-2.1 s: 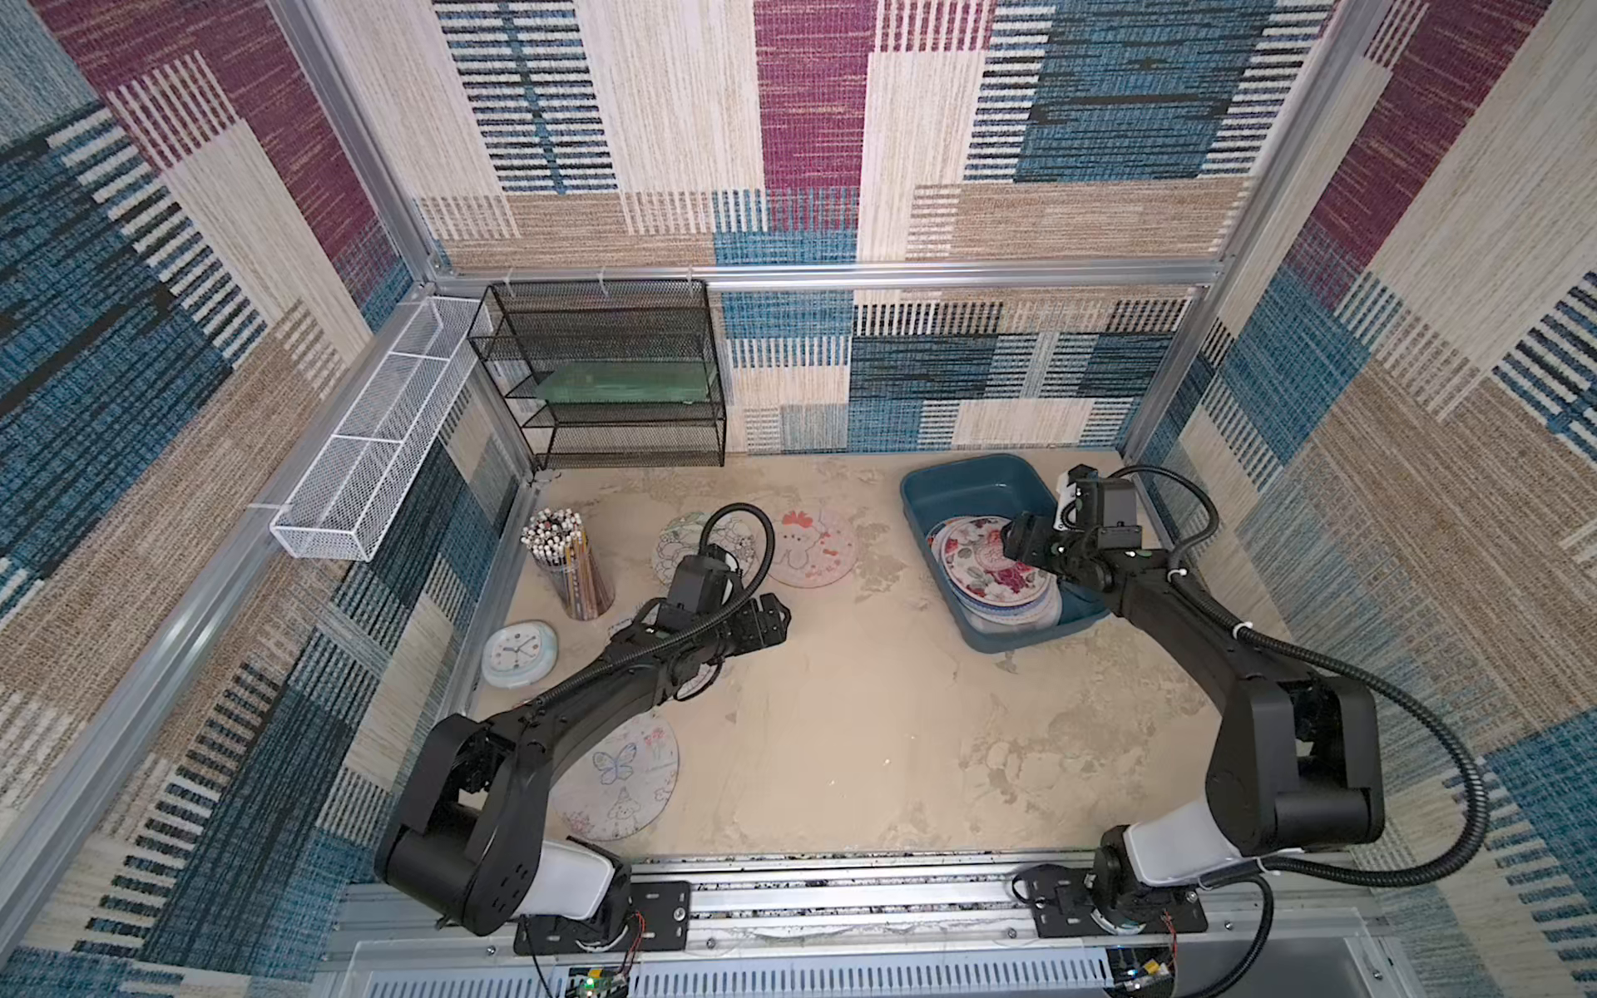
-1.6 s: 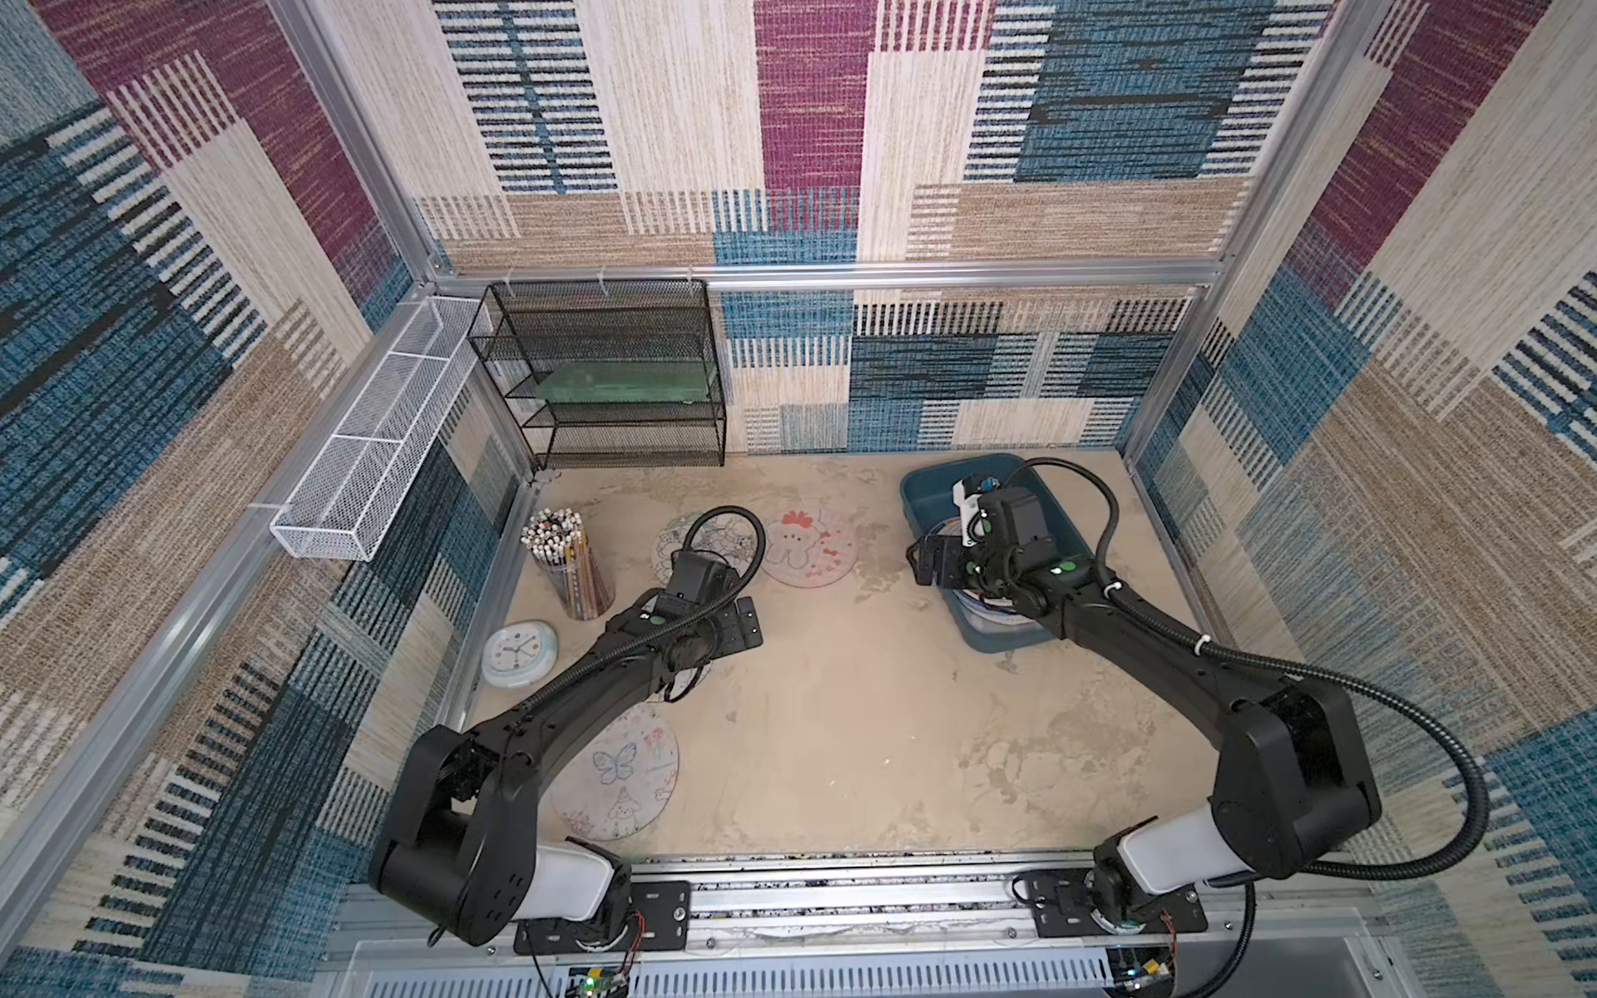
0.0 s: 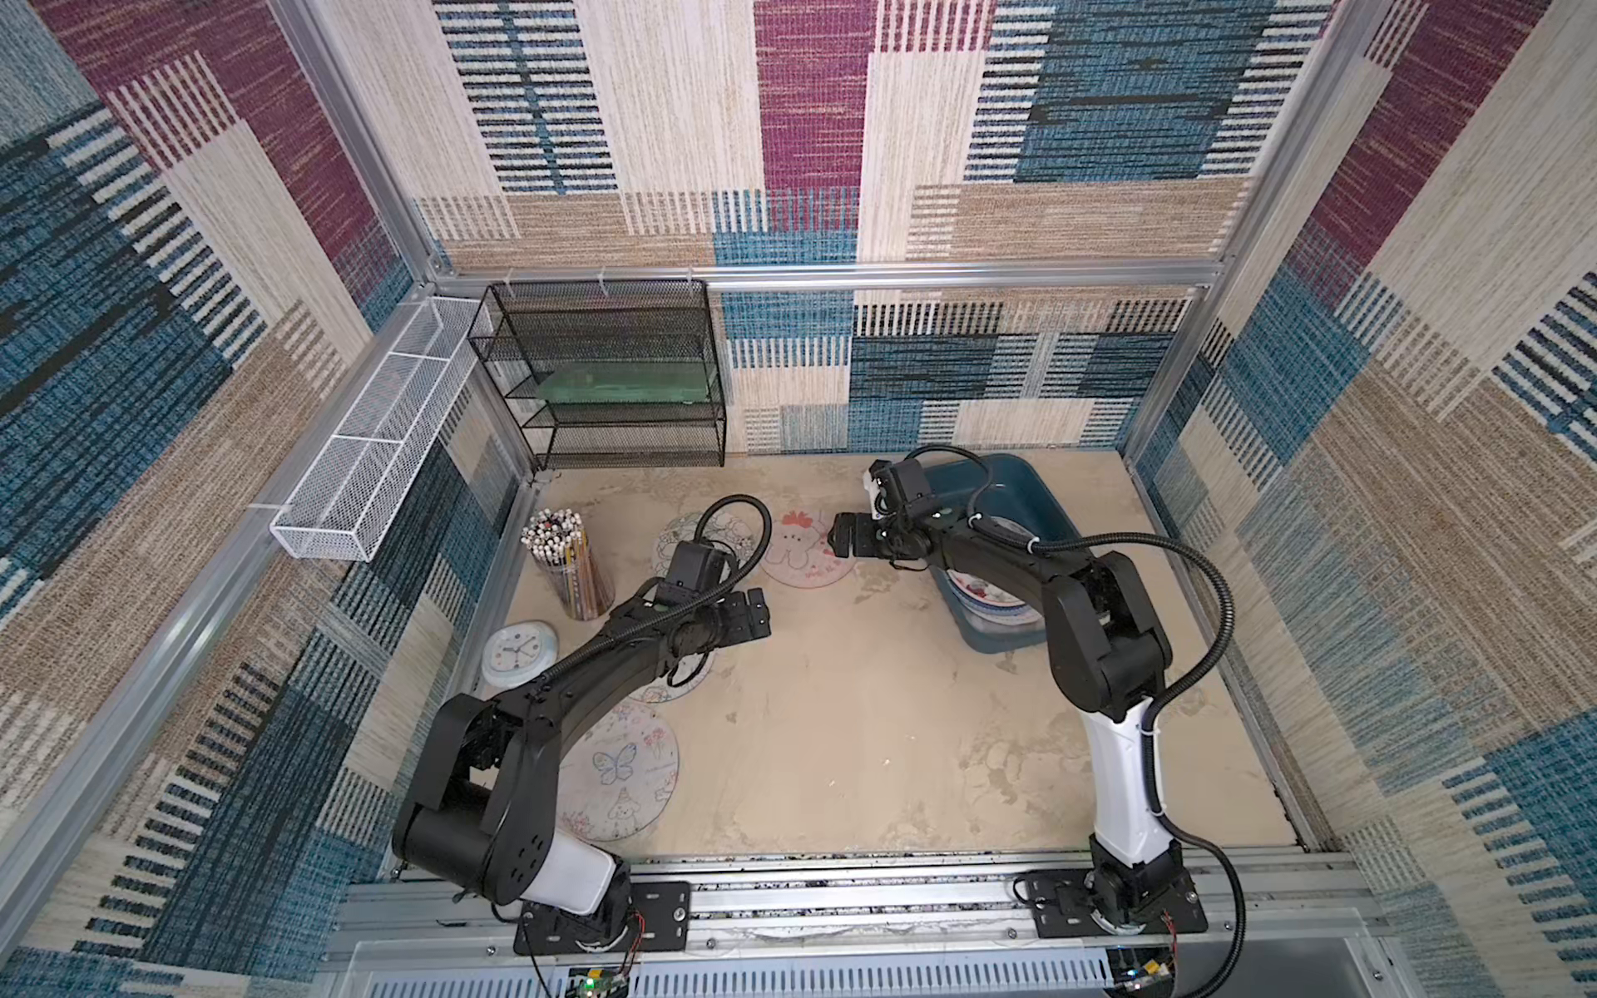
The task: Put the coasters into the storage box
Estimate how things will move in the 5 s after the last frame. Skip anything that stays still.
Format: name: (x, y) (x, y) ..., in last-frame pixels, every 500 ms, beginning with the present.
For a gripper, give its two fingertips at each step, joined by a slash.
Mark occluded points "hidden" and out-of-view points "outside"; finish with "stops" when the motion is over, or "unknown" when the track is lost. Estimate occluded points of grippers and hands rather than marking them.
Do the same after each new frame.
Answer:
pink coaster with red bow: (806, 546) (806, 546) (804, 546) (801, 546) (797, 546) (796, 546) (813, 568) (876, 545) (927, 529) (956, 529) (984, 529)
robot's right gripper: (830, 537)/(880, 540) (823, 542)/(868, 546) (819, 536)/(853, 540) (813, 540)/(848, 540) (822, 547)/(848, 545) (829, 546)/(836, 545) (848, 555)/(852, 555) (877, 516)/(881, 516) (943, 461)/(947, 461) (1005, 513)/(1009, 514) (996, 490)/(1000, 491)

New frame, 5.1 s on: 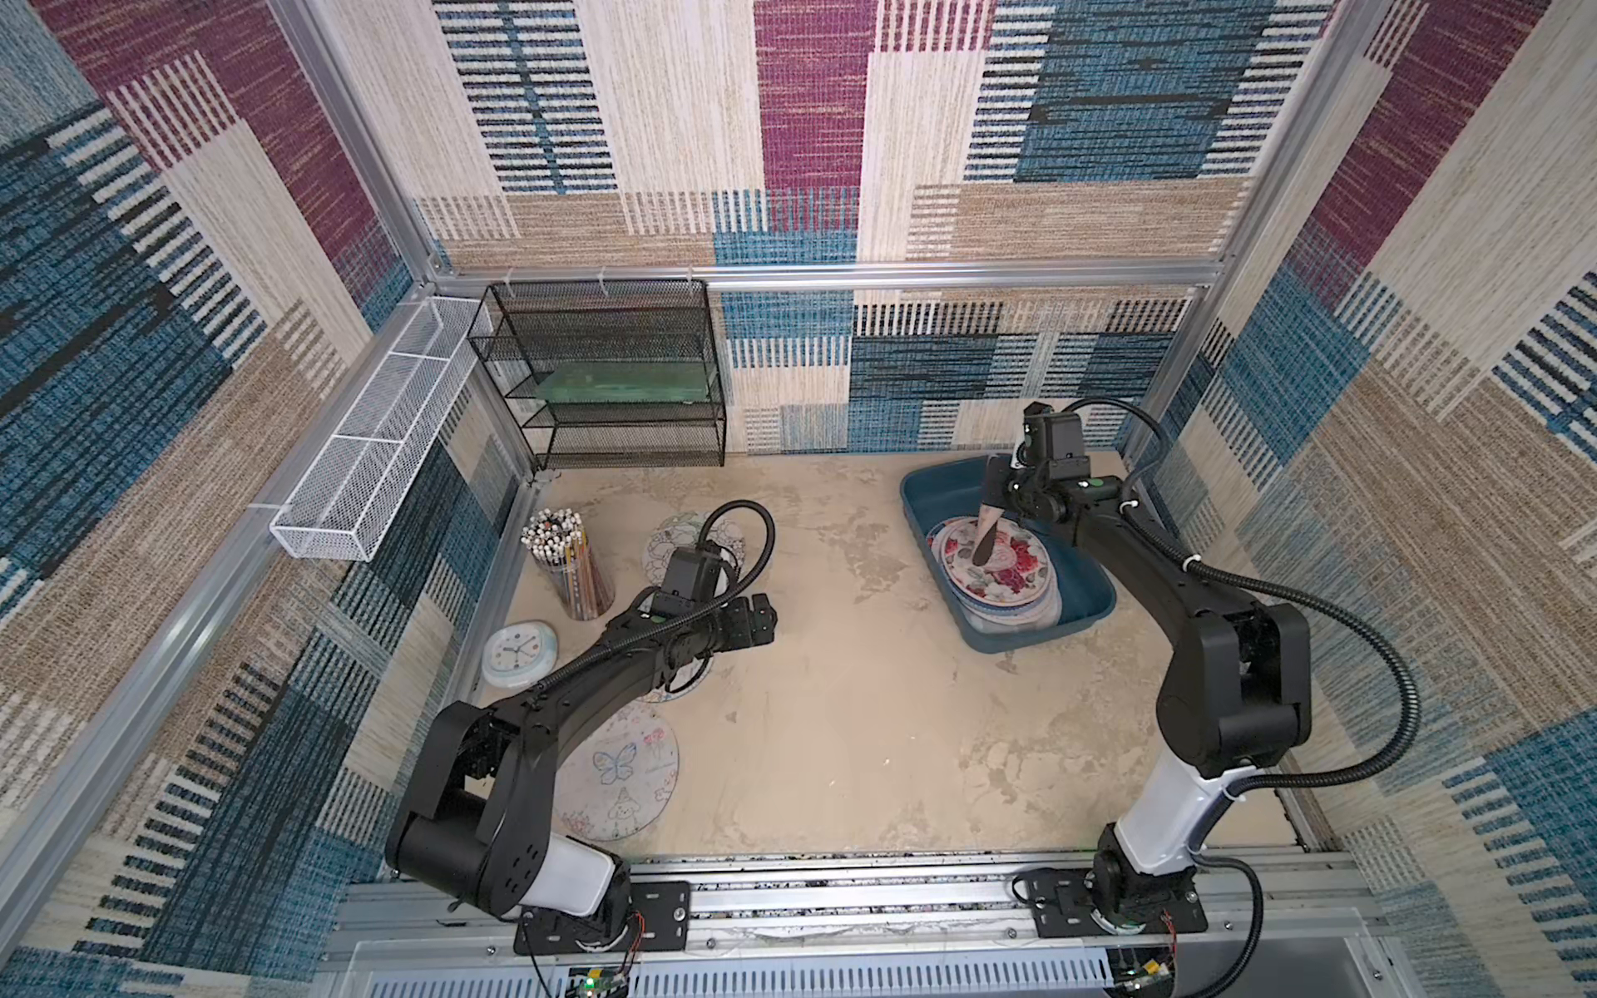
teal storage box: (1006, 551) (1006, 551) (1006, 551) (1006, 551) (971, 547) (919, 550) (900, 555) stops
pink coaster with red bow: (988, 529) (973, 546) (988, 557) (991, 559) (960, 561) (911, 563) (889, 564) stops
red rose coaster: (991, 561) (991, 561) (991, 561) (991, 561) (960, 563) (911, 566) hidden hidden hidden hidden hidden
robot's left gripper: (721, 628)/(775, 618) (720, 628)/(774, 617) (720, 624)/(775, 614) (713, 622)/(767, 610) (699, 628)/(753, 614) (669, 637)/(722, 615) (641, 649)/(691, 617) (623, 655)/(669, 616) (614, 662)/(659, 622) stops
robot's right gripper: (990, 481)/(994, 482) (1006, 523)/(1010, 525) (989, 533)/(1028, 546) (900, 536)/(950, 543) (852, 544)/(902, 544) (795, 550)/(841, 545) (749, 570)/(799, 555) (708, 619)/(757, 595) (706, 641)/(754, 614) stops

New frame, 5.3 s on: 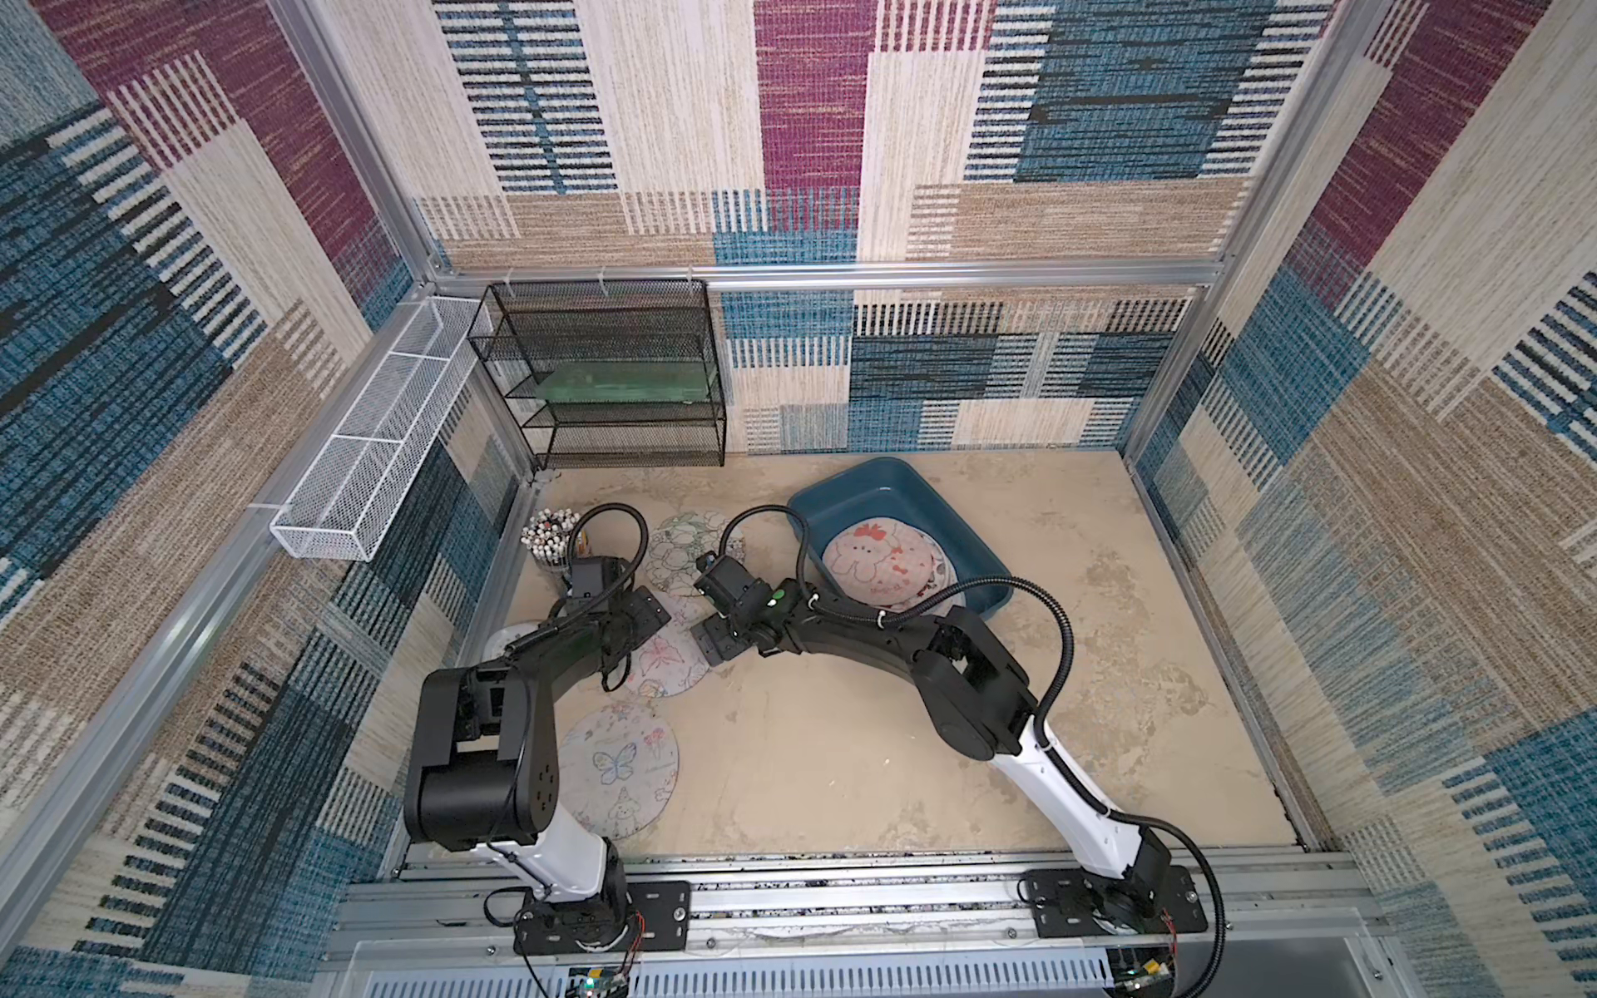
pale pastel patterned coaster: (664, 649) (671, 637) (675, 629) (684, 613) (700, 597) (713, 585) (745, 570) (814, 508) (859, 497) (873, 554) (875, 555)
robot's left gripper: (622, 646)/(660, 613) (649, 643)/(664, 629) (659, 627)/(665, 622) (675, 589)/(680, 585) (705, 585)/(711, 582) (720, 581)/(726, 577) (704, 589)/(743, 565) (693, 589)/(736, 564) (690, 601)/(732, 576) stops
robot's right gripper: (706, 641)/(754, 612) (706, 639)/(753, 610) (720, 624)/(769, 603) (742, 641)/(790, 604) (713, 651)/(750, 602) (736, 614)/(740, 610) (774, 579)/(777, 576) (859, 507)/(863, 504) (897, 514)/(901, 512) (886, 570)/(893, 566) (873, 574)/(919, 552)

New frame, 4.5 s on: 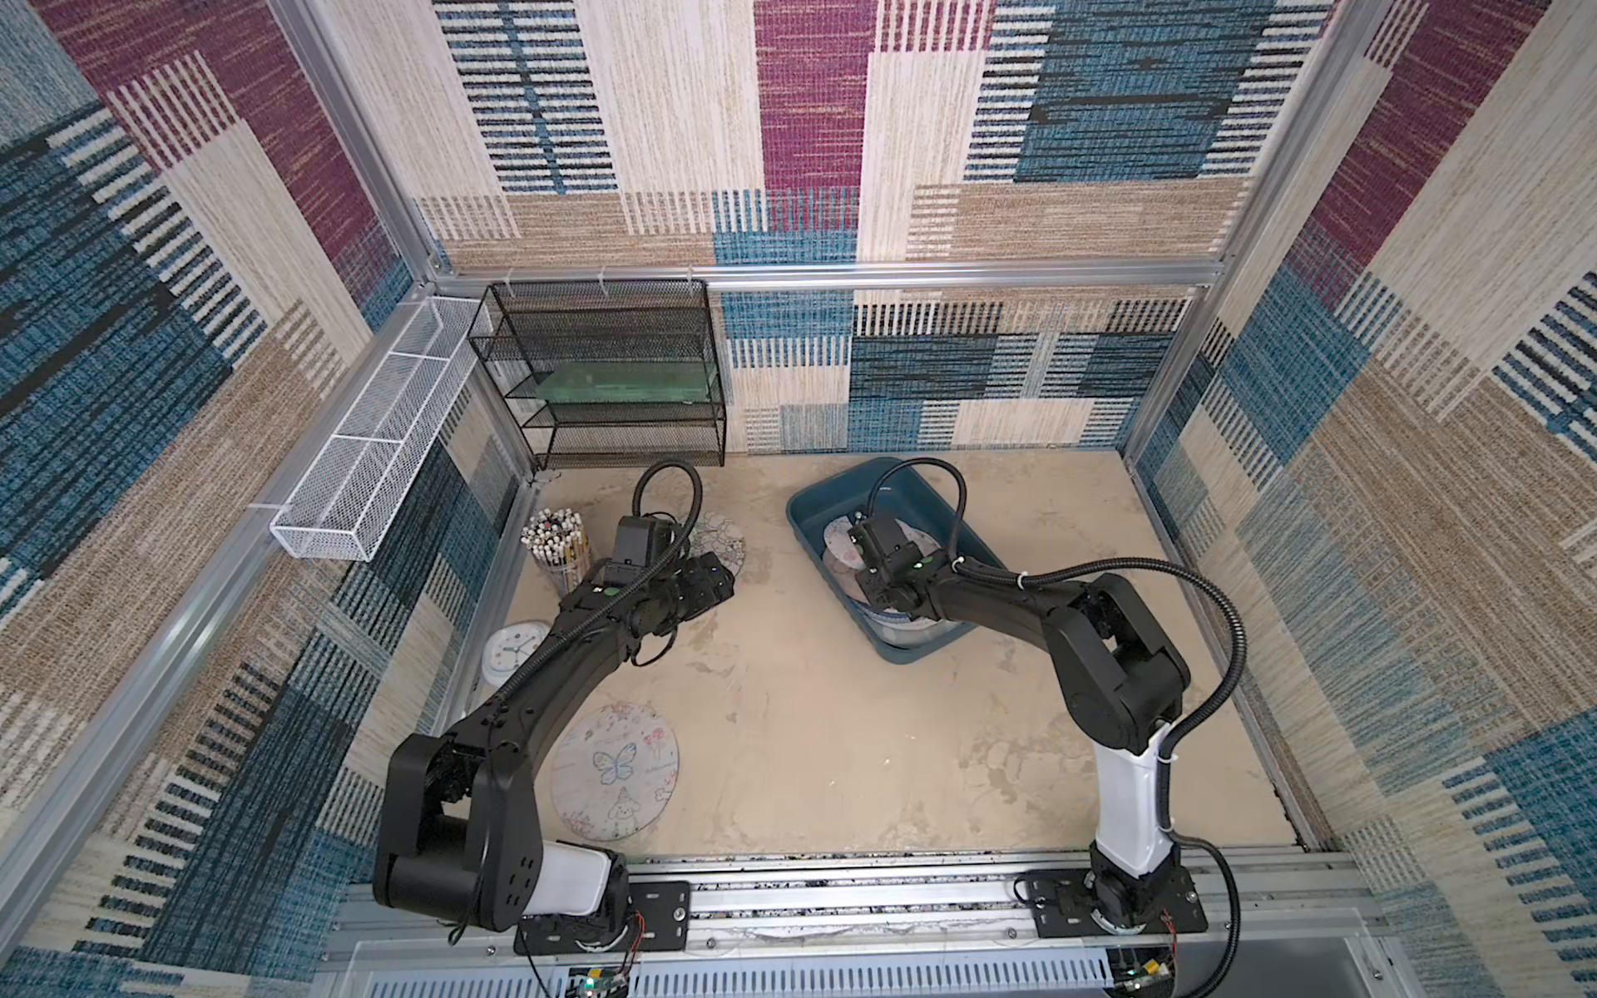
butterfly coaster: (614, 771) (614, 771) (614, 771) (614, 771) (614, 771) (614, 771) (614, 771) (614, 771) (614, 771) (633, 758) (667, 727)
robot's left gripper: (690, 603)/(732, 578) (690, 604)/(733, 579) (681, 614)/(726, 588) (655, 661)/(702, 632) (631, 702)/(680, 670) (630, 742)/(680, 710) (633, 751)/(680, 721) (633, 753)/(667, 733) (634, 754)/(674, 730) (645, 744)/(653, 739) (689, 682)/(691, 681)
robot's right gripper: (884, 573)/(895, 567) (870, 574)/(920, 551) (826, 595)/(878, 570) (726, 707)/(766, 662) (694, 732)/(728, 694) (690, 739)/(724, 703) (713, 711)/(749, 679) (737, 672)/(775, 643) (745, 665)/(782, 637) (753, 659)/(789, 633) (743, 688)/(776, 657)

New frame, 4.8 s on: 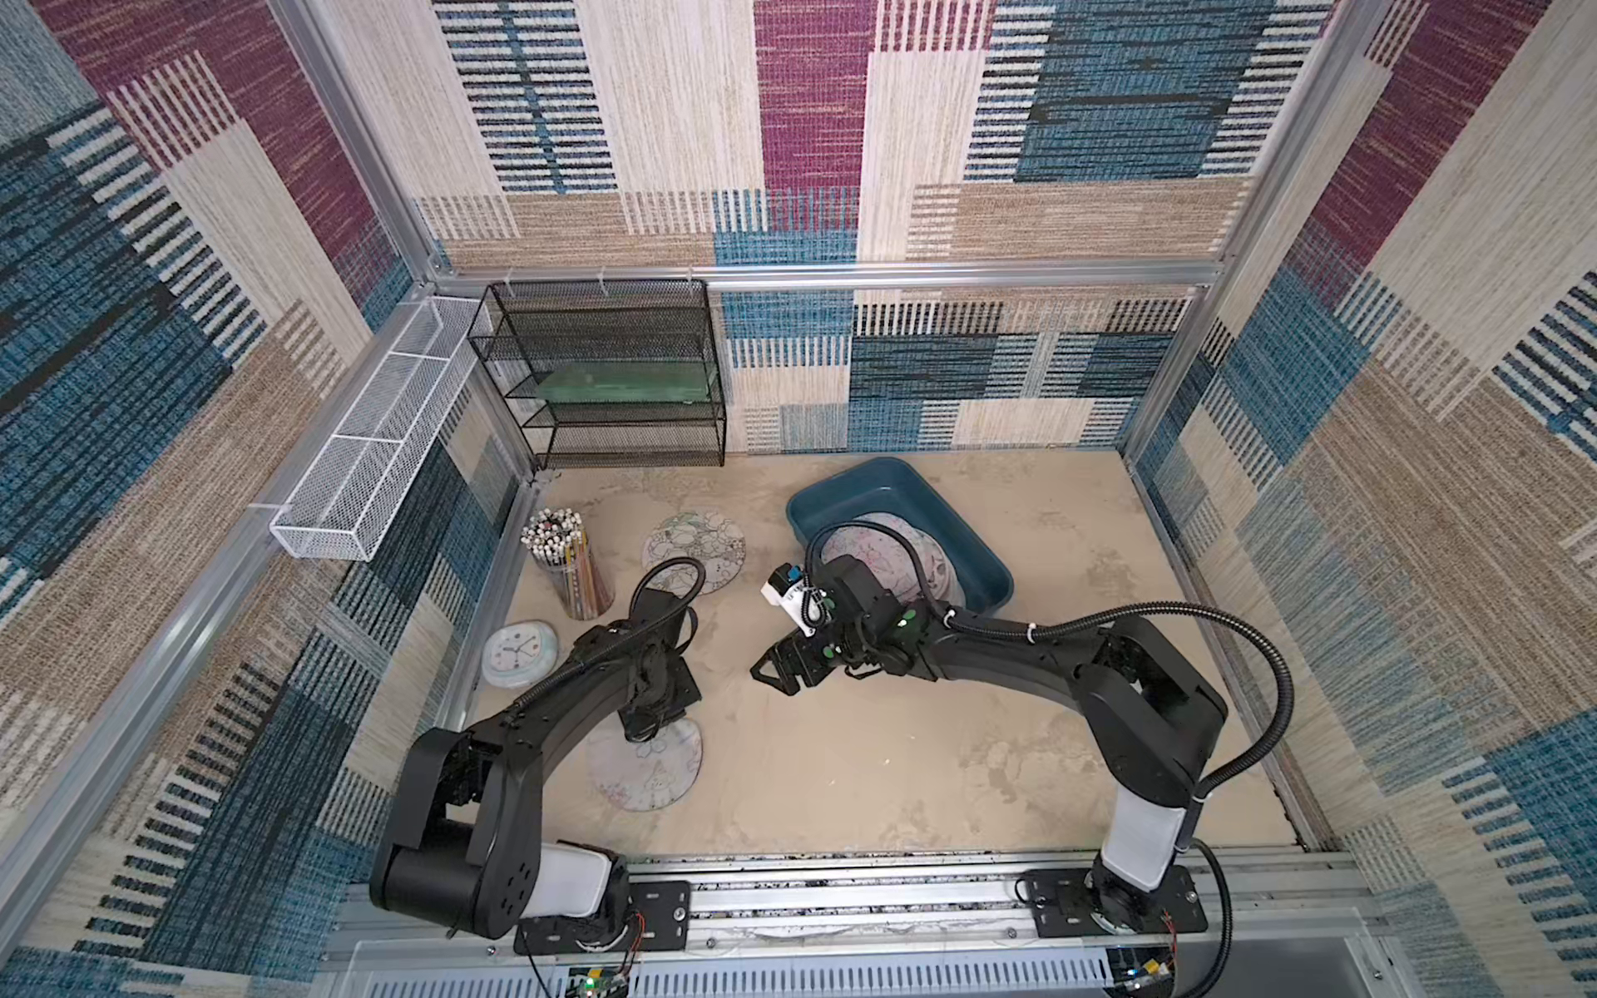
butterfly coaster: (644, 751) (701, 691) (724, 676) (739, 664) (781, 616) (808, 533) (870, 541) (874, 555) stops
robot's left gripper: (670, 715)/(673, 713) (717, 652)/(718, 651) (734, 635)/(735, 634) (722, 637)/(750, 621) (702, 623)/(745, 601) (692, 608)/(736, 588) (699, 613)/(741, 594) (701, 611)/(745, 592) (701, 609)/(744, 589) (689, 598)/(732, 577) (671, 598)/(709, 572)
robot's right gripper: (752, 675)/(787, 647) (725, 697)/(759, 665) (734, 682)/(753, 668) (756, 657)/(759, 655) (779, 607)/(782, 606) (821, 526)/(824, 526) (870, 539)/(873, 539) (882, 568)/(900, 572) (871, 558)/(913, 561) (831, 560)/(882, 552) (803, 571)/(853, 561)

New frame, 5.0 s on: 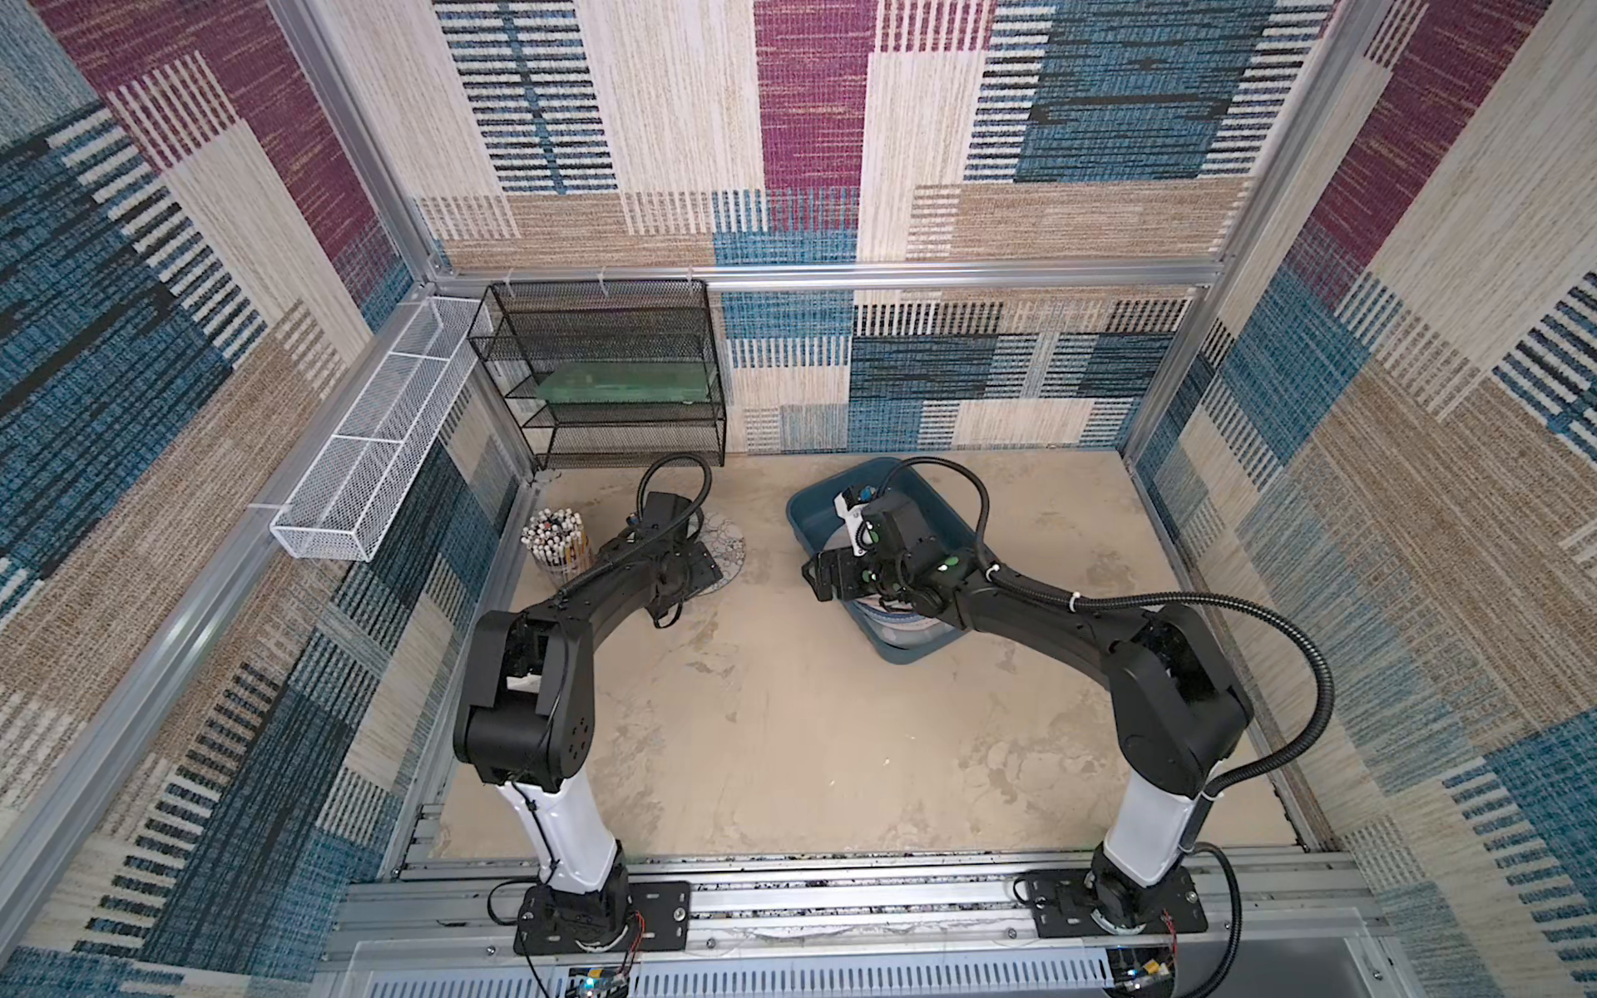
green floral coaster: (694, 551) (694, 551) (694, 551) (694, 551) (694, 551) (698, 553) (705, 554) (736, 556) (751, 574) (754, 591) (755, 603)
robot's left gripper: (671, 598)/(709, 572) (667, 591)/(704, 566) (666, 592)/(702, 568) (666, 591)/(697, 571) (670, 592)/(681, 585) (678, 592)/(683, 589) (684, 585)/(685, 585) (721, 578)/(723, 577) (728, 590)/(729, 589) (735, 603)/(737, 602) (737, 620)/(738, 619)
robot's right gripper: (803, 571)/(853, 561) (802, 577)/(851, 566) (805, 580)/(852, 570) (814, 580)/(859, 571) (816, 576)/(860, 568) (805, 572)/(847, 563) (785, 582)/(827, 572) (765, 596)/(808, 586) (756, 615)/(798, 618) (744, 619)/(782, 628) (740, 620)/(779, 632)

